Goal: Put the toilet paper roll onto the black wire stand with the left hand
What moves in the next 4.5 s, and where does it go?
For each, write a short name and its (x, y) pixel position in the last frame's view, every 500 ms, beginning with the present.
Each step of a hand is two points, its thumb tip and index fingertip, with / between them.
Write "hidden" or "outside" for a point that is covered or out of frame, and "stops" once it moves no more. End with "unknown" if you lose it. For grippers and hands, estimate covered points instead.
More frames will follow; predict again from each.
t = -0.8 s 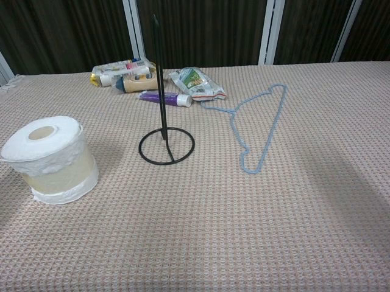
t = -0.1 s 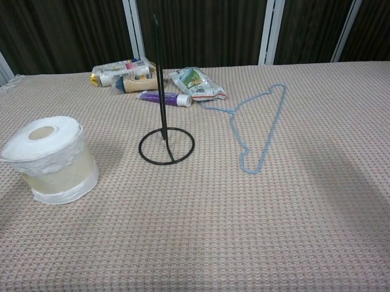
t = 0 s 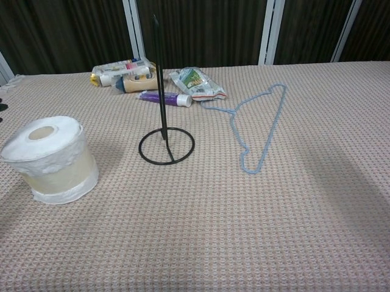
white toilet paper roll: (52, 160) (50, 156) (44, 148) (13, 42) (61, 0) (127, 0) (153, 2) (155, 10) (158, 102) (159, 126)
left black robot hand: (0, 155)/(2, 120) (21, 153)/(24, 117) (34, 146)/(38, 110) outside outside outside outside outside outside outside

